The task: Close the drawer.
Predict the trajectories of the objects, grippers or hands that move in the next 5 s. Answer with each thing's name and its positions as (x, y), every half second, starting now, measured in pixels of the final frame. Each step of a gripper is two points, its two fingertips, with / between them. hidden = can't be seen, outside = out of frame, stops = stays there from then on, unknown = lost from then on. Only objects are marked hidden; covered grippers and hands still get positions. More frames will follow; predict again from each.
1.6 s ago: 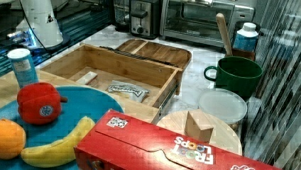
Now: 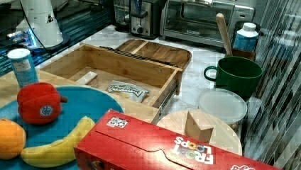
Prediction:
wooden drawer with black handle: (114, 78) (114, 78) (114, 78) (114, 78) (114, 78) (114, 78) (114, 78) (112, 81) (109, 83) (101, 89) (89, 99)
white snack packet: (127, 92) (127, 92) (127, 92) (127, 92) (127, 92) (127, 92) (127, 92) (125, 94) (123, 96) (118, 101) hidden
small white and red box: (87, 80) (87, 80) (87, 80) (87, 80) (87, 80) (87, 80) (87, 80) (84, 82) (81, 84) (75, 88) hidden
black robot gripper: (139, 14)/(141, 13) outside outside outside outside (144, 53)/(146, 51) (146, 59)/(148, 58) (142, 61)/(144, 59) (138, 62)/(140, 61) (130, 68)/(133, 66) (117, 78)/(120, 77)

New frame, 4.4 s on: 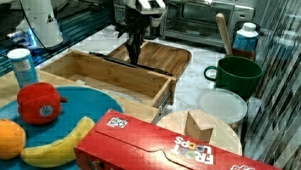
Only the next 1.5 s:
wooden drawer with black handle: (103, 87) (92, 97) (82, 105) (76, 111)
black robot gripper: (133, 66)/(135, 64) (120, 76)/(123, 75) (109, 84)/(112, 83) (103, 90)/(106, 89)

